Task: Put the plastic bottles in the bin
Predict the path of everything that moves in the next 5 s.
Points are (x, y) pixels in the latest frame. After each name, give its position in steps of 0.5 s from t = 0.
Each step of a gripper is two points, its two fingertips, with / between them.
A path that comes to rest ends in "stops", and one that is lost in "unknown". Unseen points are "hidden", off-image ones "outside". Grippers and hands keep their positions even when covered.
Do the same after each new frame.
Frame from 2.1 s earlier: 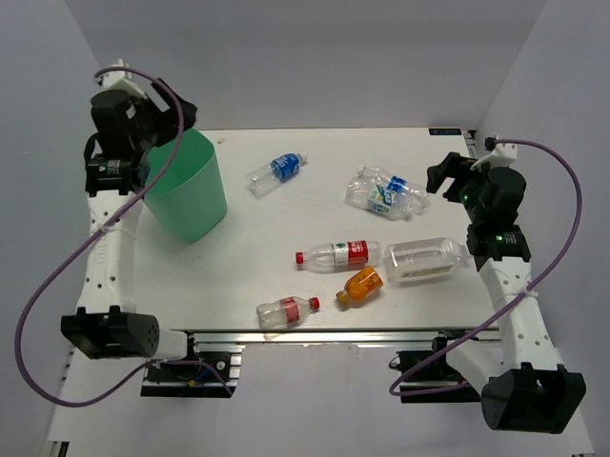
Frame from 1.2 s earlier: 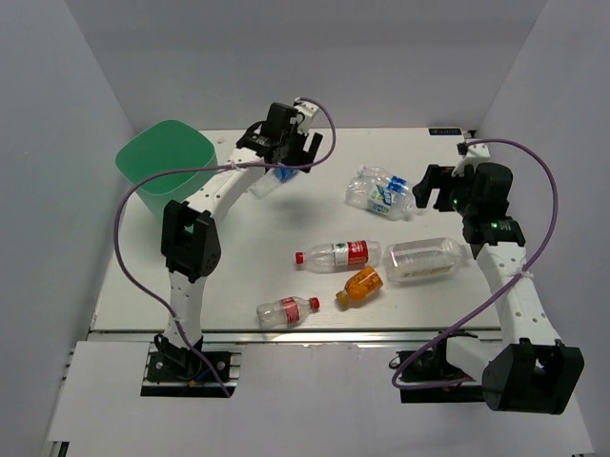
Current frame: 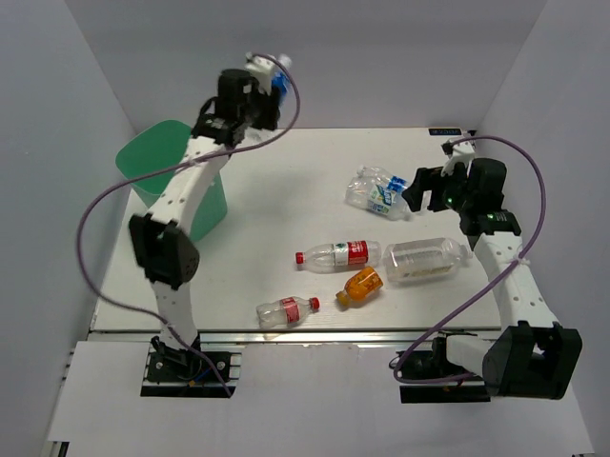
clear bottle with wide blue label: (271, 96) (167, 80) (142, 133) hidden hidden hidden hidden hidden hidden hidden hidden
clear bottle with green and white label: (377, 199) (377, 199) (377, 199) (374, 199) (364, 196) (356, 185) (340, 157) (334, 151) (327, 152) (313, 165) (284, 159)
clear bottle with narrow blue label: (394, 186) (394, 186) (394, 186) (393, 186) (391, 189) (389, 192) stops
robot's left gripper: (258, 109)/(278, 114) (129, 114)/(151, 104) (131, 150)/(160, 131) (144, 130)/(174, 113) (217, 139)/(244, 131) (255, 153)/(280, 148) (303, 166)/(325, 160) (310, 165)/(329, 156) (303, 154)/(324, 146) (299, 137)/(321, 130) (290, 129)/(309, 124)
robot's right gripper: (402, 193)/(430, 187) (385, 208)/(408, 194) (377, 206)/(399, 190) (373, 207)/(393, 191) (359, 205)/(377, 189) (354, 206)/(367, 195) (328, 171)/(341, 155) (322, 165)/(336, 153) (315, 159)/(328, 150) (300, 176)/(310, 164) (302, 179)/(318, 162)

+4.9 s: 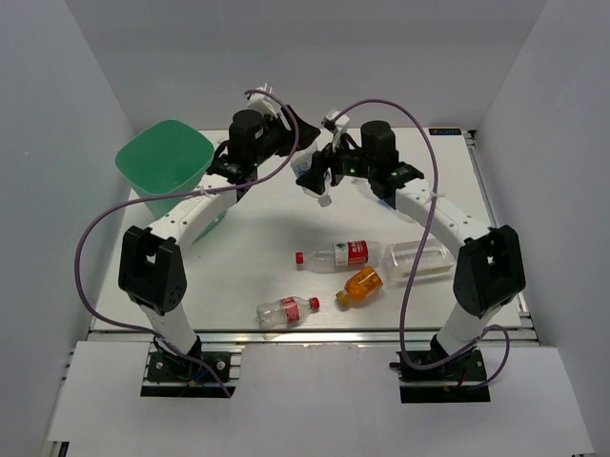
clear bottle with green and white label: (309, 171) (200, 116) (160, 145) (179, 176) hidden hidden hidden hidden hidden hidden hidden
clear bottle with narrow blue label: (386, 196) (388, 194) (389, 191) (389, 178) (330, 153) (312, 151) (262, 133) (173, 143) hidden (173, 171) (173, 171)
robot's left gripper: (300, 134)/(317, 129) (165, 82)/(187, 69) (109, 121)/(133, 103) (132, 122)/(164, 102) (260, 112)/(287, 104) (283, 111)/(296, 106) (260, 96)/(270, 92) (107, 92)/(121, 81) (113, 143)/(141, 124) (134, 123)/(169, 105) (283, 167)/(309, 180)
robot's right gripper: (297, 180)/(313, 162) (370, 174)/(391, 159) (392, 208)/(409, 192) (390, 192)/(401, 182) (333, 171)/(343, 158) (308, 170)/(316, 159) (307, 184)/(318, 163) (343, 248)/(352, 223) (351, 243)/(364, 216) (353, 244)/(366, 216) (374, 207)/(402, 191)

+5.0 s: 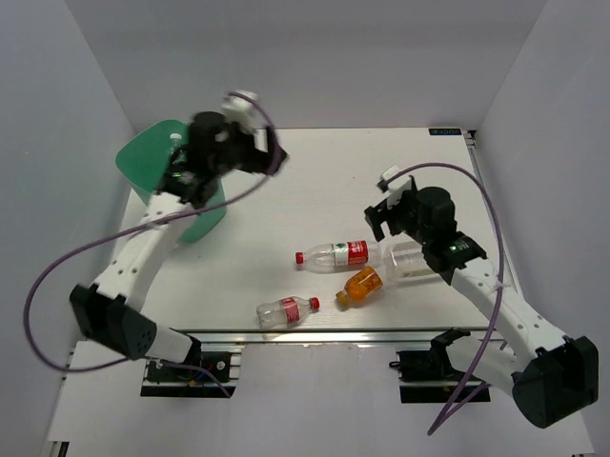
tall bottle with red label and cap: (339, 255) (339, 255) (328, 242) (237, 143) (107, 93) (152, 144) (163, 159) stops
small cola bottle: (287, 311) (287, 311) (287, 311) (287, 311) (287, 311) (287, 311) (287, 311) (287, 311) (287, 312) (288, 312) (270, 251)
robot's left gripper: (258, 148)/(287, 156) (325, 220)/(336, 245) (330, 245)/(341, 267) (303, 193)/(318, 207) (103, 117)/(124, 101) (128, 152)/(155, 132) (202, 132)/(232, 138) (278, 245)/(303, 256) (273, 292)/(301, 301) (274, 314)/(301, 325) (282, 251)/(303, 254)
robot's right gripper: (367, 216)/(393, 196) (393, 197)/(425, 190) (403, 204)/(436, 201) (404, 205)/(437, 202) (405, 206)/(437, 203) (404, 207)/(436, 203) (397, 209)/(428, 204) (393, 212)/(423, 207) (388, 214)/(416, 207) stops

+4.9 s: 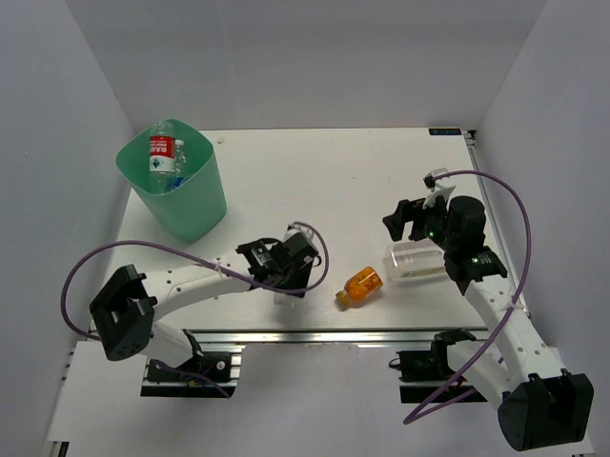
small cola bottle: (294, 277) (191, 161) (183, 156) (190, 168) stops
small orange bottle: (360, 286) (360, 286) (360, 286) (360, 286) (360, 286) (360, 287) hidden hidden (160, 181) (165, 182) (167, 182)
robot's left gripper: (281, 283)/(301, 289) (179, 142)/(201, 132) (149, 145)/(184, 134) (223, 144)/(255, 147) (342, 244)/(361, 265) (358, 273)/(374, 295) (300, 201)/(318, 209) (100, 127)/(120, 111) (122, 159)/(152, 139) (142, 148)/(173, 131) (158, 146)/(189, 134)
robot's right gripper: (384, 217)/(412, 210) (387, 216)/(415, 209) (386, 220)/(414, 211) (386, 219)/(414, 212) (421, 208)/(451, 214) (433, 207)/(462, 216) (433, 207)/(462, 214) (435, 209)/(464, 218) (454, 218)/(481, 236) (465, 234)/(484, 257) (455, 237)/(470, 262)

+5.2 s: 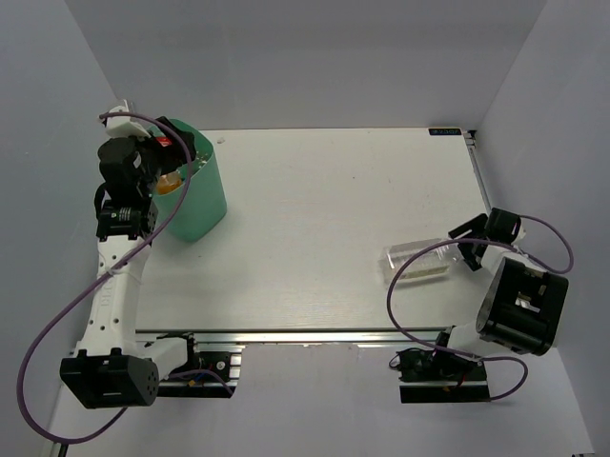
tall bottle with red label and cap: (163, 159) (163, 159) (163, 159) (163, 159) (163, 159) (163, 159) (163, 159) (161, 159) hidden (150, 164) hidden
small orange bottle: (167, 182) (167, 182) (167, 182) (167, 182) (167, 182) (167, 182) (167, 182) (167, 184) (167, 193) hidden (165, 198)
large clear square juice bottle: (421, 260) (414, 261) (385, 242) (357, 230) (341, 227) (324, 213) (273, 170) (178, 116) (177, 147) (178, 159) (177, 150)
robot's left gripper: (160, 145)/(191, 134) (183, 141)/(212, 134) (304, 179)/(320, 191) (349, 189)/(363, 206) (357, 189)/(374, 204) (359, 192)/(373, 205) (265, 124)/(289, 127) (147, 64)/(180, 62) (161, 110)/(191, 112) (164, 128)/(198, 132) (150, 96)/(187, 96)
robot's right gripper: (451, 236)/(465, 256) (439, 219)/(449, 226) (391, 190)/(400, 184) (360, 174)/(370, 170) (353, 170)/(364, 169) (351, 171)/(368, 171) (394, 152)/(423, 157) (402, 160)/(431, 165) (403, 165)/(433, 169) stops

